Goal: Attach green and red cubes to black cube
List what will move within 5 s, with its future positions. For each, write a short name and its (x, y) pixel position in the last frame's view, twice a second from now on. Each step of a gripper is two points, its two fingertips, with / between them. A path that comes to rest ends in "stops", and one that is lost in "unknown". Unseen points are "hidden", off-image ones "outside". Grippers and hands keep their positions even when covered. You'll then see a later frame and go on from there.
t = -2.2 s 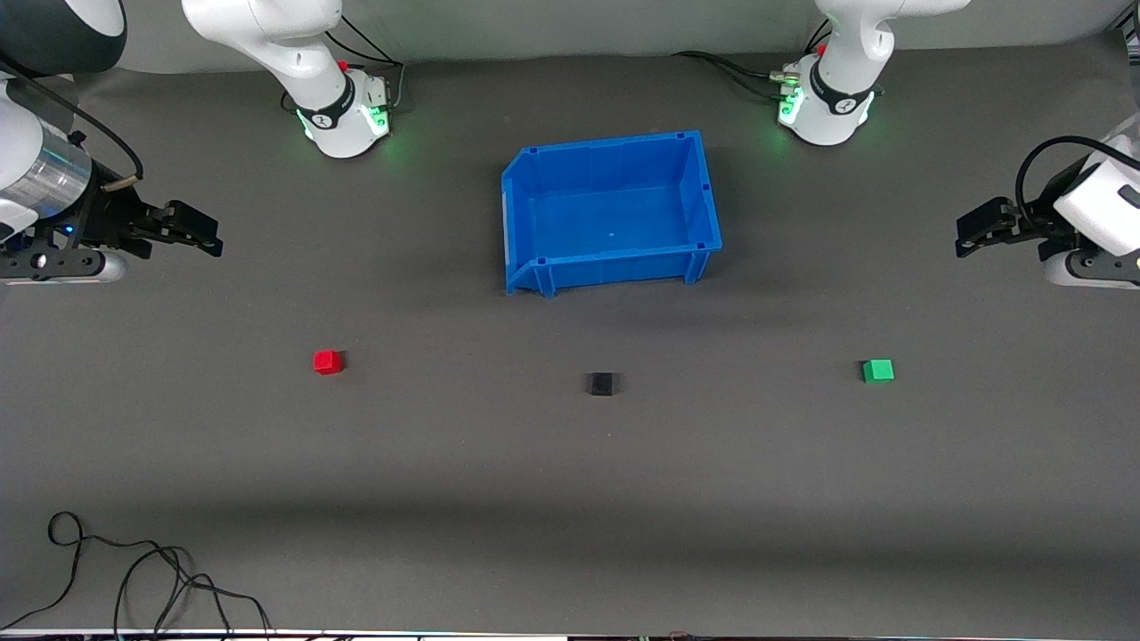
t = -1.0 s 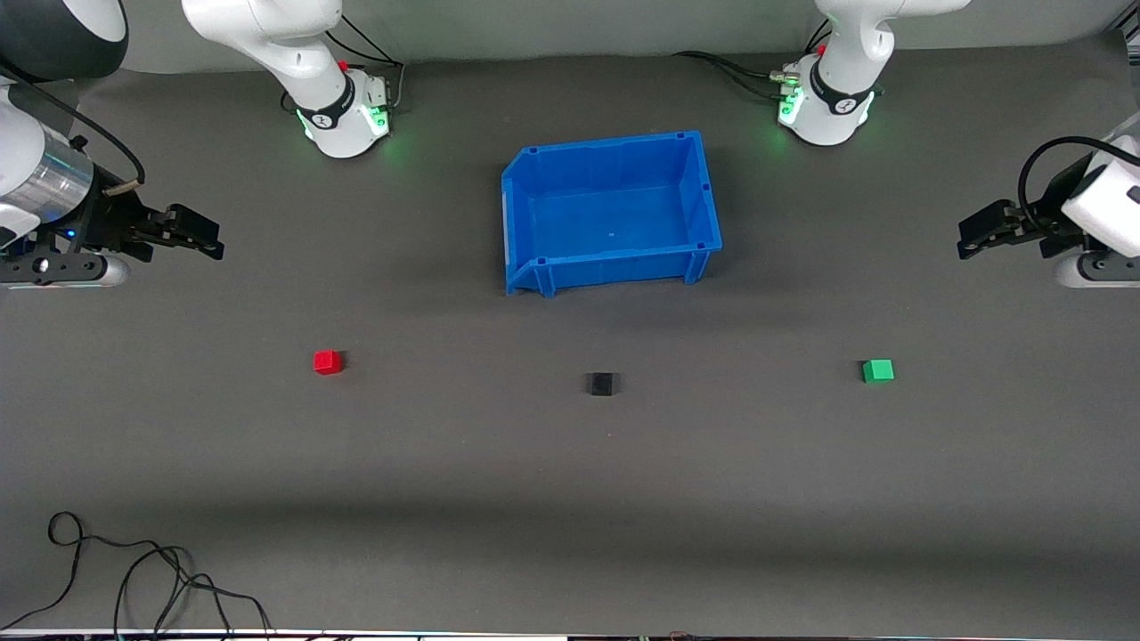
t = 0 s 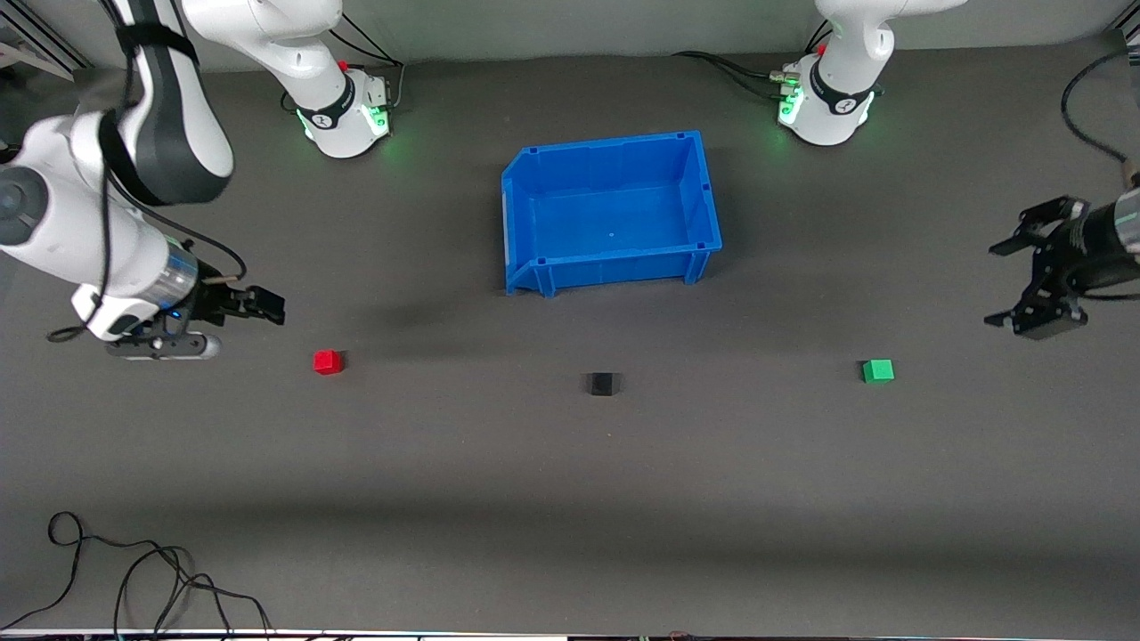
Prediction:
red cube: (328, 361) (328, 361) (328, 361) (328, 361) (328, 361) (328, 361) (328, 361) (328, 361) (337, 361) (376, 366) (434, 374)
green cube: (878, 370) (878, 370) (878, 370) (878, 370) (878, 370) (878, 370) (878, 371) (878, 377) (876, 383) (840, 382) (770, 379)
robot's left gripper: (990, 319)/(995, 255) (948, 367)/(935, 309) (917, 386)/(902, 336) (896, 393)/(884, 347) (891, 390)/(879, 345) (891, 382)/(883, 350) (887, 377)/(883, 359) (891, 389)/(886, 371) (886, 393)/(882, 374) (875, 394)/(872, 375) (807, 400)/(805, 381)
robot's right gripper: (226, 320)/(280, 319) (268, 349)/(317, 349) (292, 366)/(338, 366) (302, 373)/(345, 374) (309, 372)/(346, 372) (317, 374)/(341, 374) (321, 375)/(339, 375) (320, 375)/(339, 375) (321, 375)/(338, 377) (376, 367)/(390, 377) (456, 371)/(464, 388)

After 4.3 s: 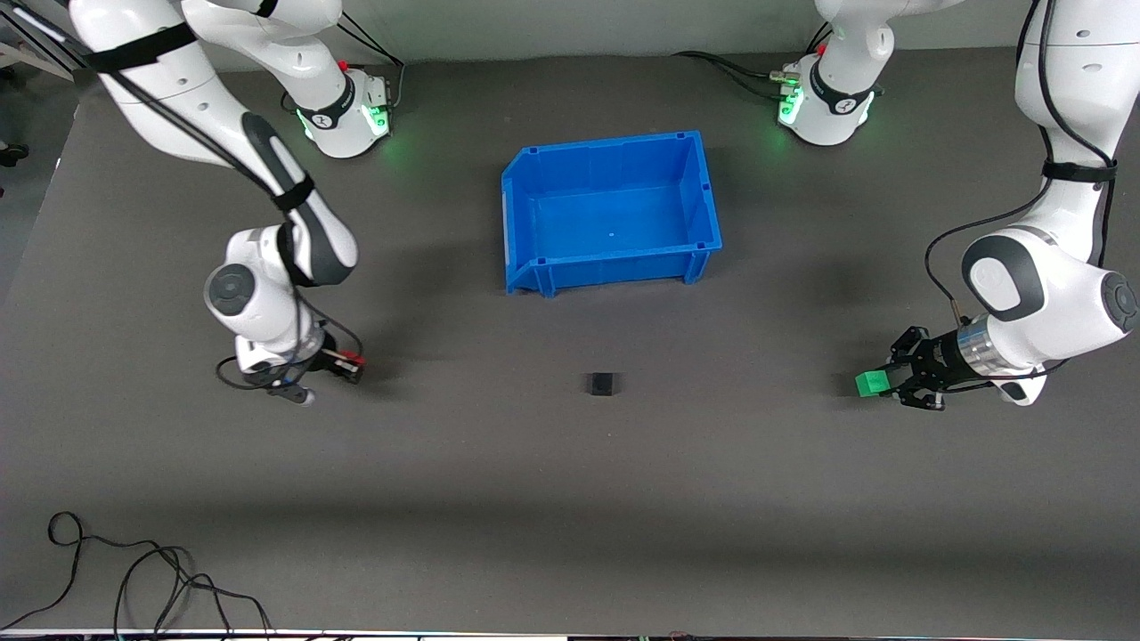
red cube: (349, 361) (407, 370) (464, 379) (522, 388) (551, 383) (573, 382) (576, 385) stops
green cube: (873, 383) (803, 380) (733, 378) (663, 376) (641, 381) (624, 385) stops
robot's left gripper: (883, 393)/(880, 374) (852, 397)/(850, 378) (749, 393)/(749, 375) (668, 386)/(668, 368) (642, 396)/(640, 377) (630, 393)/(629, 376) (626, 392)/(626, 374) (625, 399)/(624, 362) (667, 425)/(667, 378) (781, 436)/(794, 388) (890, 387)/(926, 349)
robot's right gripper: (340, 372)/(356, 379) (419, 366)/(429, 380) (475, 384)/(481, 402) (513, 384)/(517, 403) (544, 372)/(547, 390) (562, 374)/(564, 392) (565, 378)/(567, 397) (567, 381)/(569, 400) (567, 383)/(569, 406) (561, 387)/(564, 435) (460, 347)/(477, 402)

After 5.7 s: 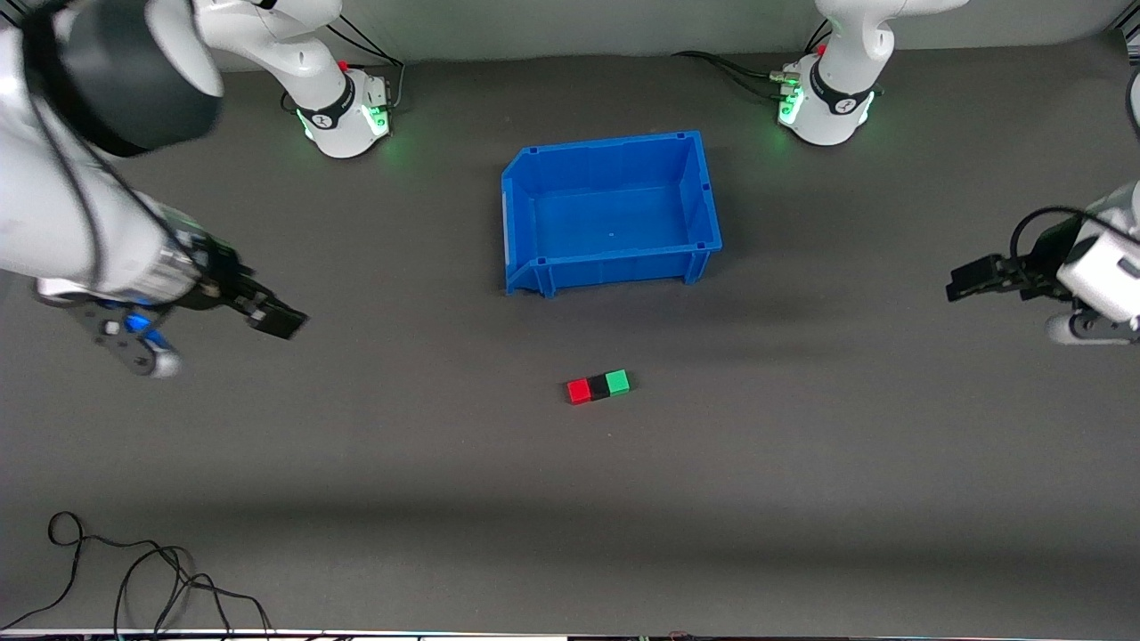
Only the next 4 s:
robot's left gripper: (952, 294)/(1020, 293) (965, 262)/(1040, 264) stops
robot's right gripper: (251, 279)/(299, 320) (164, 281)/(228, 291) (166, 312)/(230, 315) (163, 311)/(228, 312) (147, 300)/(209, 301) (169, 265)/(233, 267) (166, 271)/(229, 275) (160, 274)/(224, 279) (168, 280)/(231, 285)

